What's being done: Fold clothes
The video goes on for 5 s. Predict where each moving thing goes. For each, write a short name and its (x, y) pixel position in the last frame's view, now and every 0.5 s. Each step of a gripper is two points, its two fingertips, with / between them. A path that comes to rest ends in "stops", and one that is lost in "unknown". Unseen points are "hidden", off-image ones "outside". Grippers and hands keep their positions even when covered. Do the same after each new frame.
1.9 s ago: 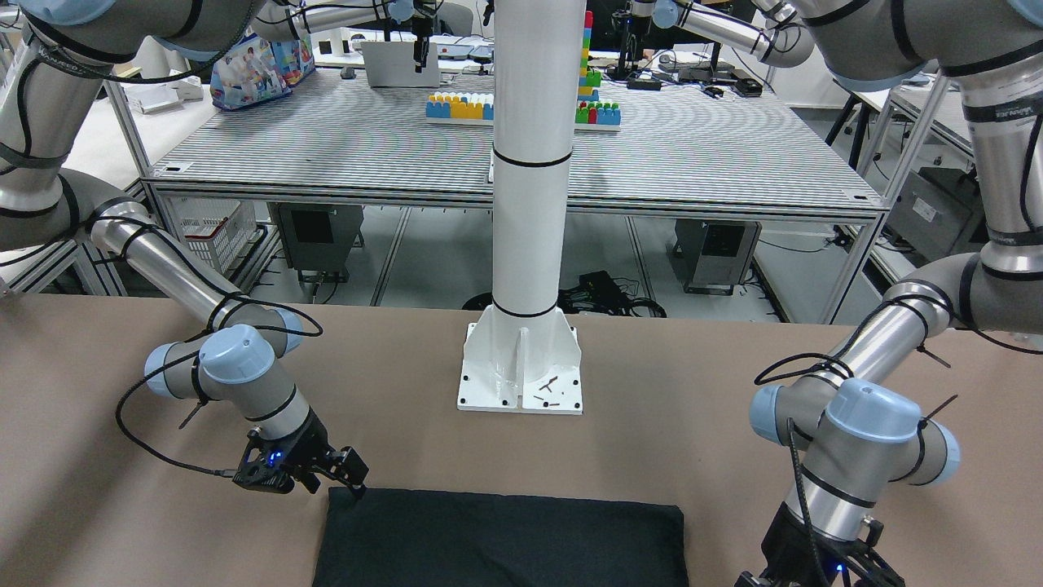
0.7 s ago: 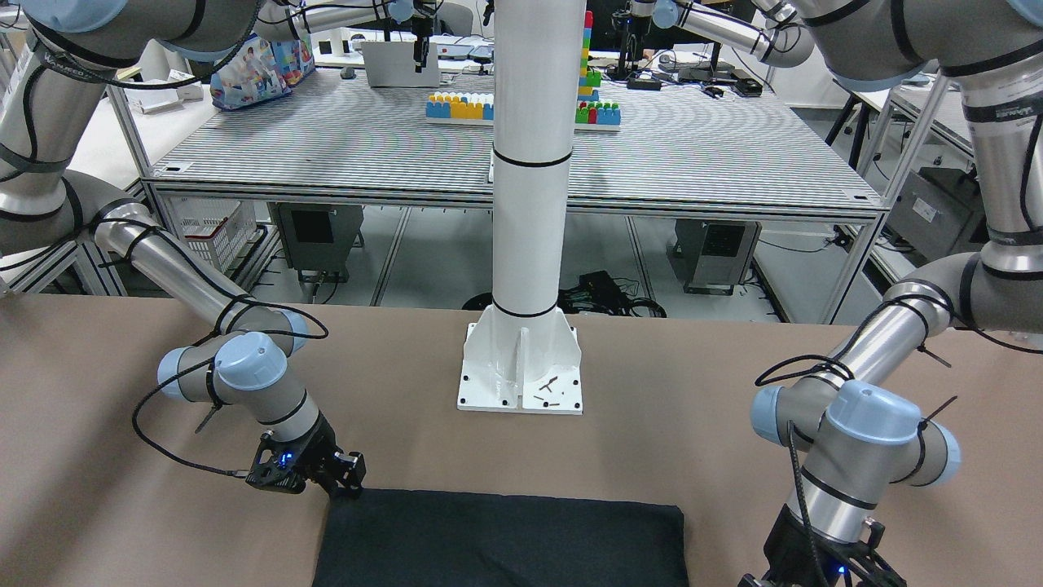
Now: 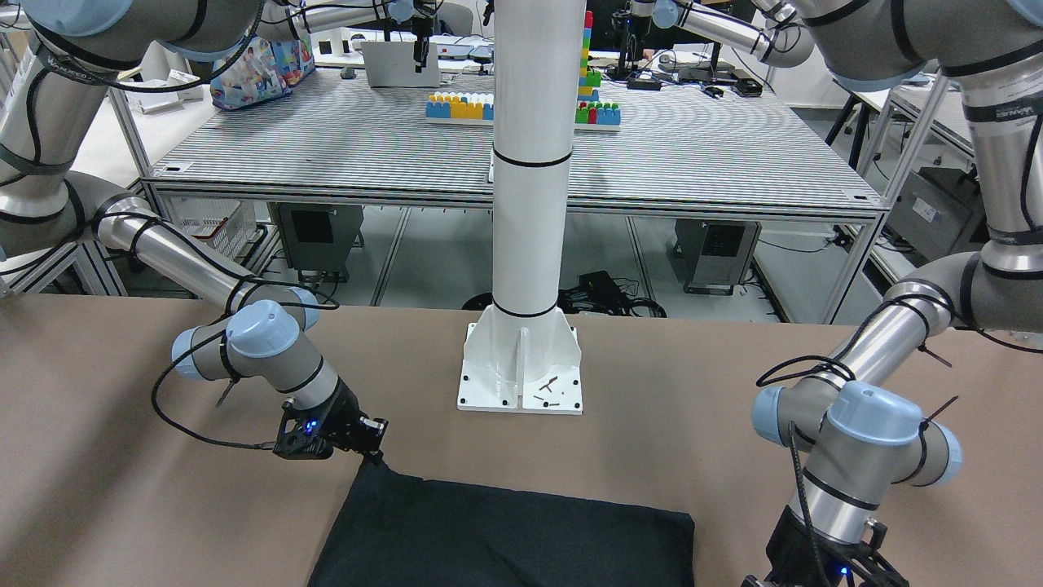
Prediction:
black garment: (499, 541) (498, 522) (506, 517) stops
left gripper: (380, 461)/(375, 461) (444, 394)/(439, 396) (457, 390)/(442, 393) (470, 385)/(445, 390) (456, 408)/(423, 411) (439, 433)/(400, 435) (424, 457)/(378, 457) stops
right gripper: outside outside outside outside outside outside (701, 564)/(747, 567) (699, 560)/(738, 564) (698, 555)/(728, 560) (700, 549)/(716, 553) (701, 545)/(707, 548)

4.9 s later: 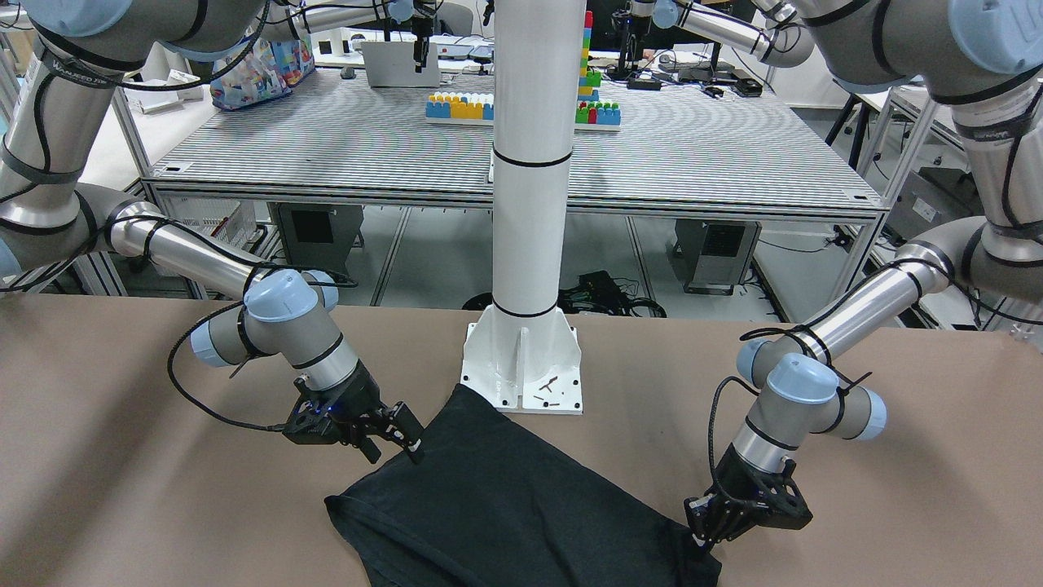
black garment: (515, 512) (503, 516) (490, 519) (487, 525) (499, 533) stops
left gripper: (417, 460)/(373, 460) (413, 460)/(370, 461) (410, 460)/(367, 462) (410, 462)/(366, 465) (418, 469)/(369, 471) (446, 487)/(389, 491) (481, 508)/(416, 516) outside outside outside outside

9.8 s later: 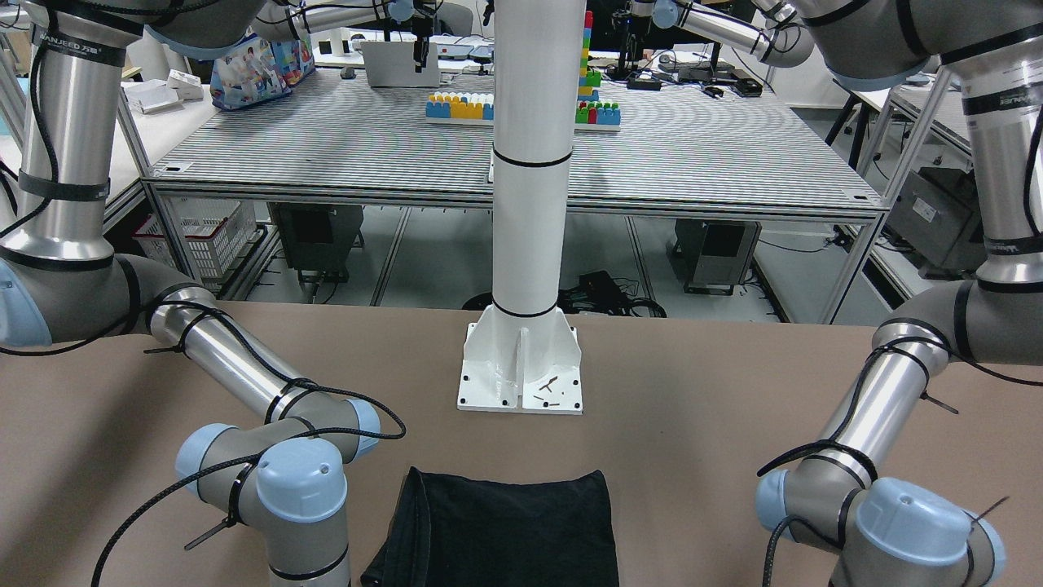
black garment: (502, 535) (502, 535) (502, 535) (495, 534) (487, 533) stops
left gripper: outside outside outside outside outside (414, 555)/(369, 567) (426, 526)/(382, 532) (433, 502)/(391, 506) (431, 489)/(392, 494) (429, 476)/(393, 481) (434, 473)/(398, 478)

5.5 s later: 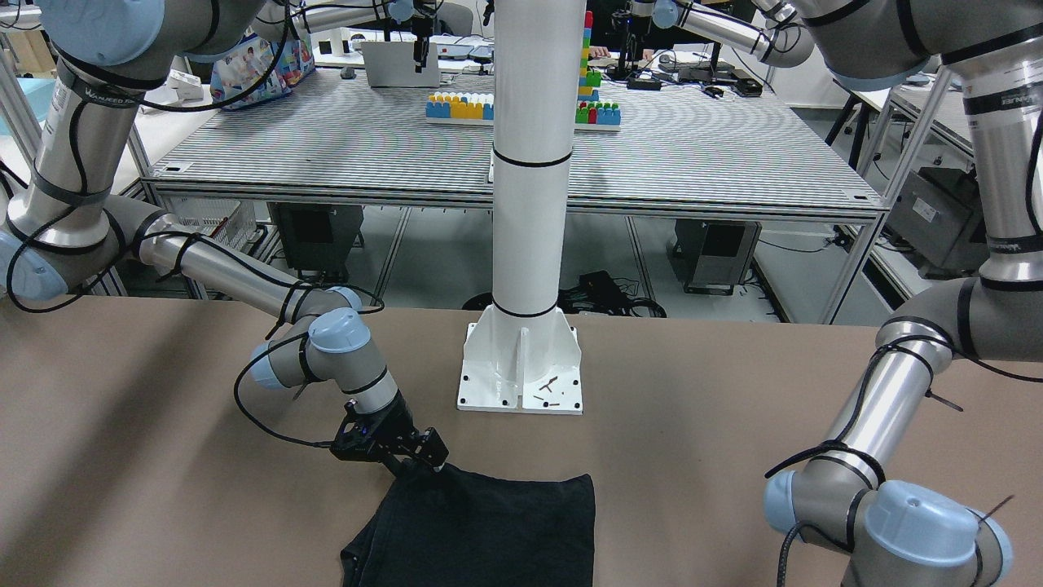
left gripper: (438, 470)/(402, 474) (450, 476)/(426, 479) (462, 483)/(449, 485) (472, 483)/(466, 483) (479, 472)/(474, 472) (482, 466)/(477, 466) (482, 466)/(477, 466) (482, 466)/(477, 466) (482, 466)/(477, 466) (482, 466)/(477, 466) (477, 442)/(472, 442)
right gripper: outside outside outside outside outside (636, 544)/(682, 556) (597, 504)/(634, 523) (591, 495)/(619, 511) (592, 492)/(611, 504) (593, 490)/(603, 497) (599, 468)/(607, 474)

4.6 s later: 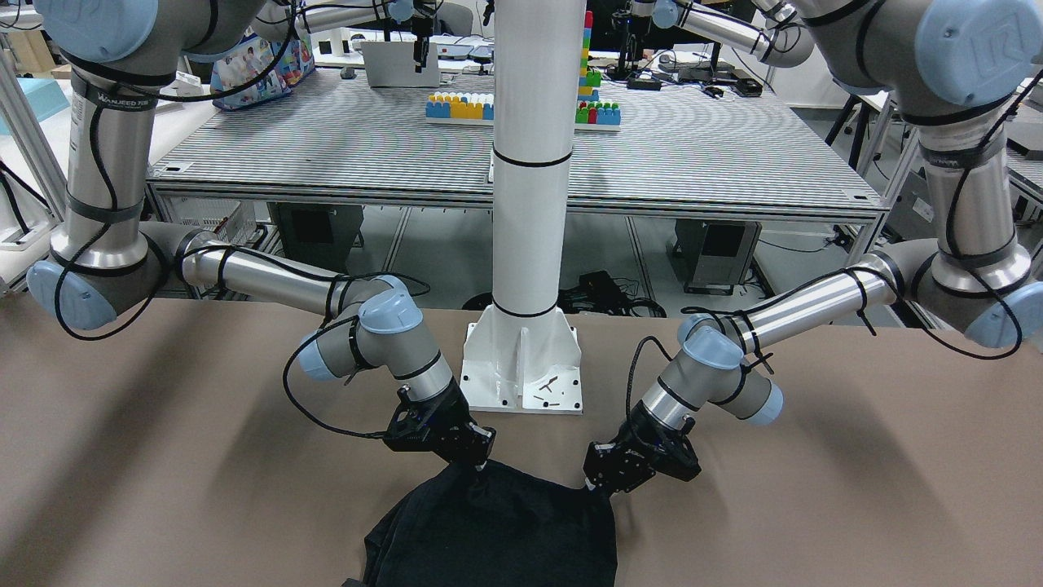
black garment: (495, 535) (491, 519) (487, 504) (483, 499) (480, 515) (477, 541) (472, 553) (467, 561) (462, 564) (452, 565) (436, 564)
left gripper: (482, 466)/(477, 466) (475, 433)/(470, 434) (467, 400)/(463, 401) (457, 396)/(452, 398) (446, 438)/(440, 440) (445, 483)/(439, 484) (431, 531)/(425, 533) (416, 576)/(409, 577) outside outside outside
right gripper: (593, 489)/(601, 496) (601, 461)/(608, 466) (609, 433)/(615, 437) (609, 418)/(613, 421) (595, 436)/(600, 440) (587, 505)/(593, 508) outside outside outside outside outside

